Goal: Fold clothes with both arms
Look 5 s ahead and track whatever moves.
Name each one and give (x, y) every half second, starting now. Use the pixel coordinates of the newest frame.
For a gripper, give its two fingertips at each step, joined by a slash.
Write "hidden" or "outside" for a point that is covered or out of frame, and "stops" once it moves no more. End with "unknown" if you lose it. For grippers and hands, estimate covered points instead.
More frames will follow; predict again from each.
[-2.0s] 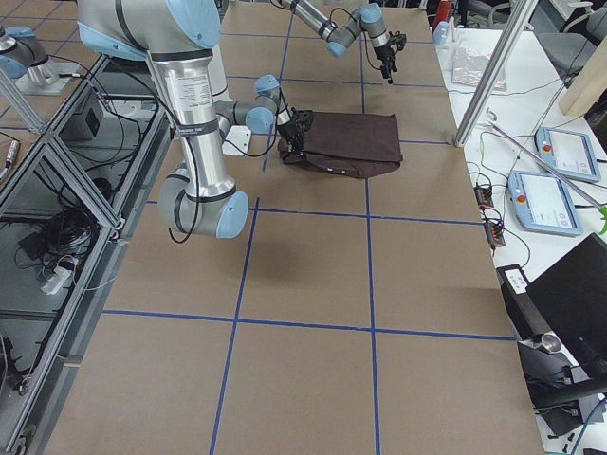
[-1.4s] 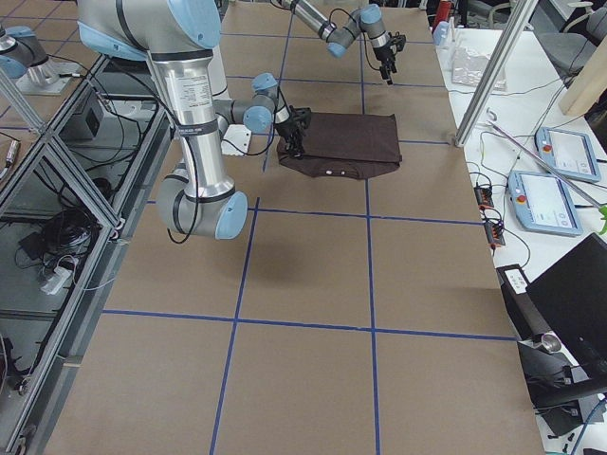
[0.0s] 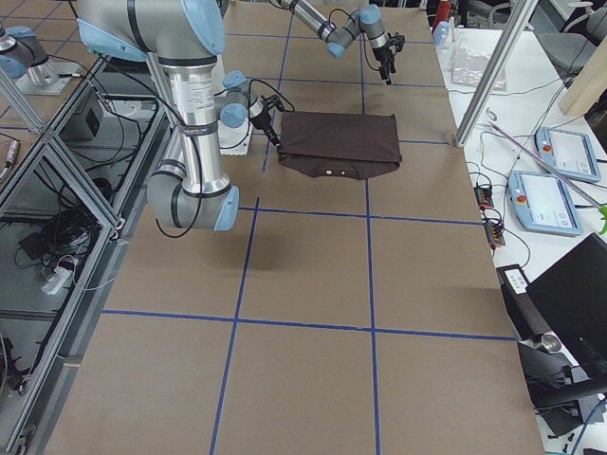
robot's left gripper: (393, 75)/(389, 86) (393, 75)/(388, 86) (393, 75)/(388, 86) (391, 76)/(387, 87) (391, 77)/(387, 87) (391, 76)/(387, 87) (382, 79)/(378, 87) (335, 91)/(333, 95) (299, 105)/(301, 107) (290, 110)/(292, 112) (287, 111)/(289, 113)
robot's right gripper: (278, 144)/(281, 149) (280, 142)/(281, 144) (281, 143)/(281, 143) (283, 144)/(283, 144) (275, 155)/(275, 155) (272, 149)/(271, 154) (272, 135)/(269, 153) (279, 135)/(275, 157) (288, 135)/(281, 157) stops

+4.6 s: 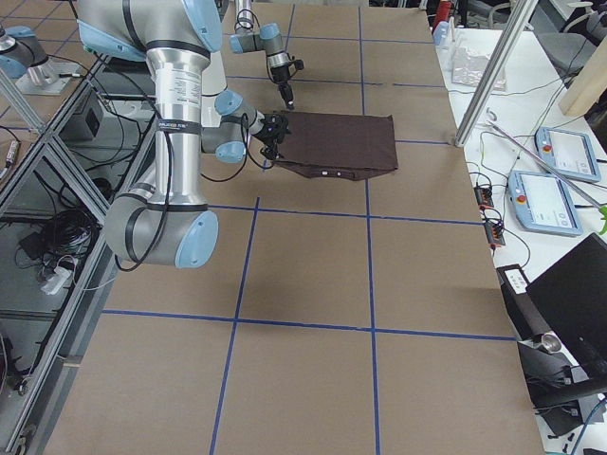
robot's right gripper: (289, 135)/(283, 157) (290, 136)/(283, 158) (290, 137)/(283, 159) (290, 137)/(283, 159) (290, 137)/(283, 159) (291, 138)/(283, 159) (295, 135)/(284, 152) (292, 146)/(280, 162) (287, 151)/(277, 165) (282, 153)/(273, 166) (281, 155)/(273, 166)

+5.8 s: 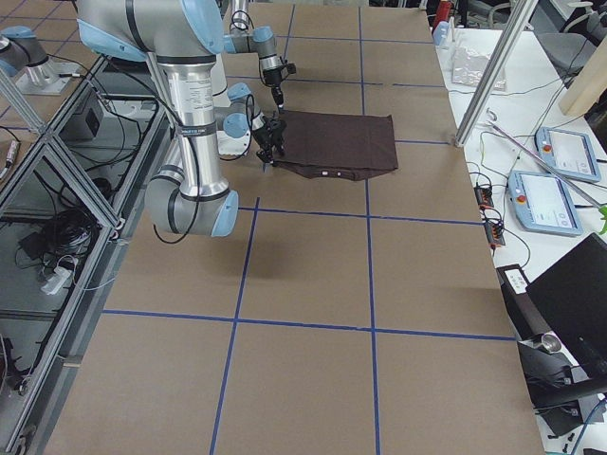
dark brown shirt: (336, 145) (336, 145) (336, 145) (333, 141) (330, 137) (328, 135) (327, 135) (325, 134) (325, 135) stops
robot's left gripper: (282, 115)/(282, 115) (282, 115)/(282, 115) (282, 115)/(282, 115) (282, 114)/(282, 114) (275, 99)/(275, 99) (265, 73)/(265, 73) (283, 77)/(283, 77) (309, 81)/(309, 81) (330, 89)/(330, 89) (340, 101)/(340, 101) (341, 104)/(341, 105)
robot's right gripper: (283, 156)/(276, 166) (283, 156)/(276, 166) (284, 156)/(278, 164) (284, 159)/(283, 160) (285, 144)/(284, 145) (276, 125)/(275, 127) (291, 126)/(290, 127) (316, 130)/(315, 131) (331, 140)/(331, 141) (337, 145)/(337, 146) (340, 148)/(340, 148)

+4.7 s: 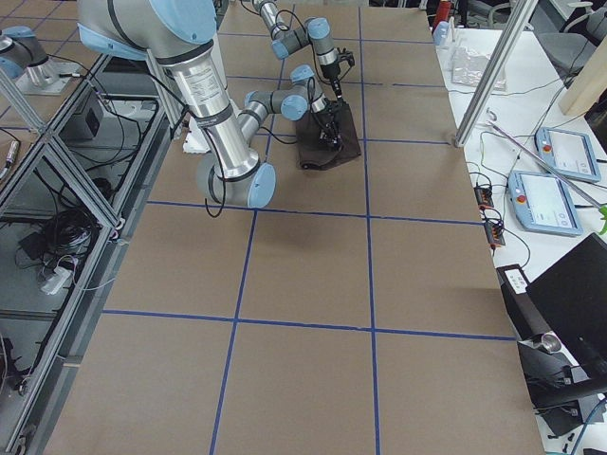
robot's left gripper: (340, 103)/(340, 103) (341, 105)/(341, 105) (342, 104)/(342, 105) (344, 93)/(344, 101) (343, 91)/(343, 100) (343, 91)/(343, 100) (343, 93)/(343, 102) (342, 103)/(344, 114) (345, 106)/(346, 117) (356, 98)/(357, 110) (361, 90)/(361, 102)
robot's right gripper: (339, 146)/(338, 147) (342, 149)/(341, 149) (347, 145)/(343, 152) (346, 128)/(339, 143) (340, 135)/(335, 149) (351, 151)/(348, 164) (375, 161)/(372, 173) (381, 143)/(379, 158) stops

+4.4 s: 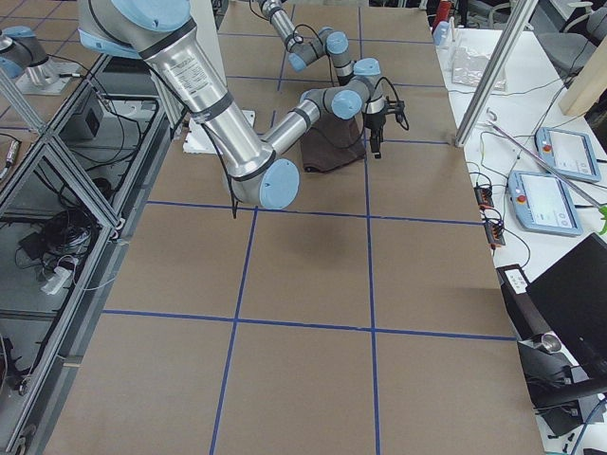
robot's left gripper: (354, 100)/(355, 112) (361, 90)/(362, 103) (354, 94)/(354, 105) (348, 99)/(348, 110) (348, 98)/(347, 110) (348, 97)/(348, 109) (356, 86)/(355, 98) (352, 50)/(347, 61) (357, 10)/(349, 21) outside/(348, 7) outside/(336, 8)
robot's right gripper: (380, 143)/(378, 158) (380, 143)/(378, 158) (379, 141)/(377, 156) (379, 142)/(377, 157) (378, 142)/(376, 157) (377, 144)/(375, 159) (374, 142)/(373, 157) (362, 143)/(365, 157) (349, 199)/(357, 218) (324, 261)/(325, 289) (296, 277)/(292, 309)

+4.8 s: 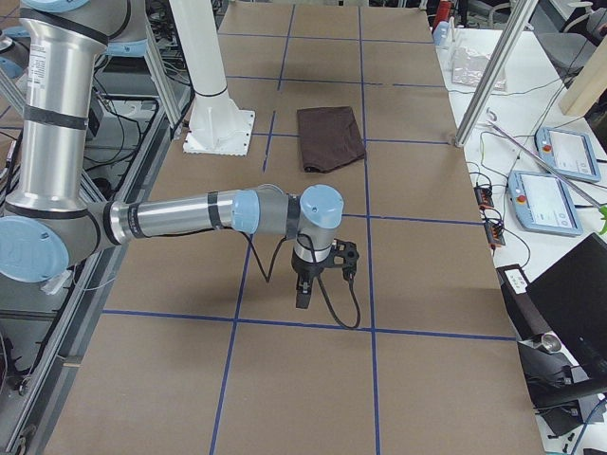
robot's left gripper: outside/(340, 8) outside/(329, 4) stops
robot's right gripper: (303, 274)/(301, 305) (281, 287)/(276, 319) (279, 290)/(273, 322) (281, 289)/(275, 321) (282, 288)/(277, 320) stops

